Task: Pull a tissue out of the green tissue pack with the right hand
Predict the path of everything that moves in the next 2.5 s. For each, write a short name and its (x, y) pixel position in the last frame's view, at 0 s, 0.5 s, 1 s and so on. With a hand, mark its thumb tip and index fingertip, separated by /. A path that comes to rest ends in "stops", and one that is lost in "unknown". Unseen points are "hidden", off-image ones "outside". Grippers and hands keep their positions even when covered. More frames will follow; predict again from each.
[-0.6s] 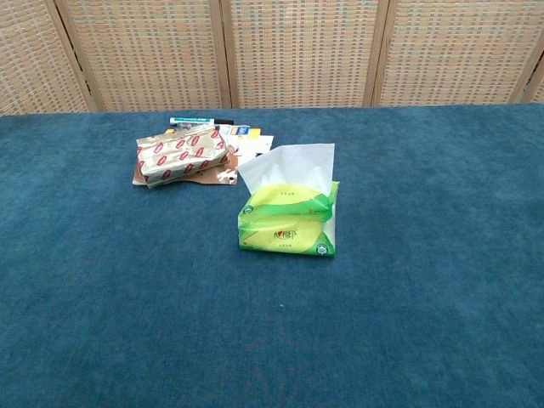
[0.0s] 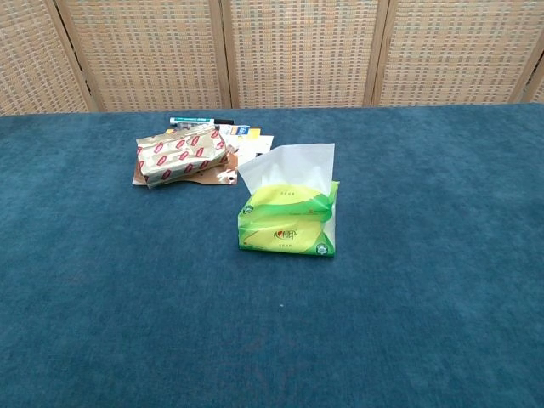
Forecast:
white tissue: (290, 169) (290, 169) (290, 169) (293, 152) (299, 125) (369, 98)
right robot hand: outside (517, 158)/(454, 50) (363, 183)/(327, 118) (312, 154)/(297, 117) (307, 81)/(307, 61) (388, 56)/(390, 39)

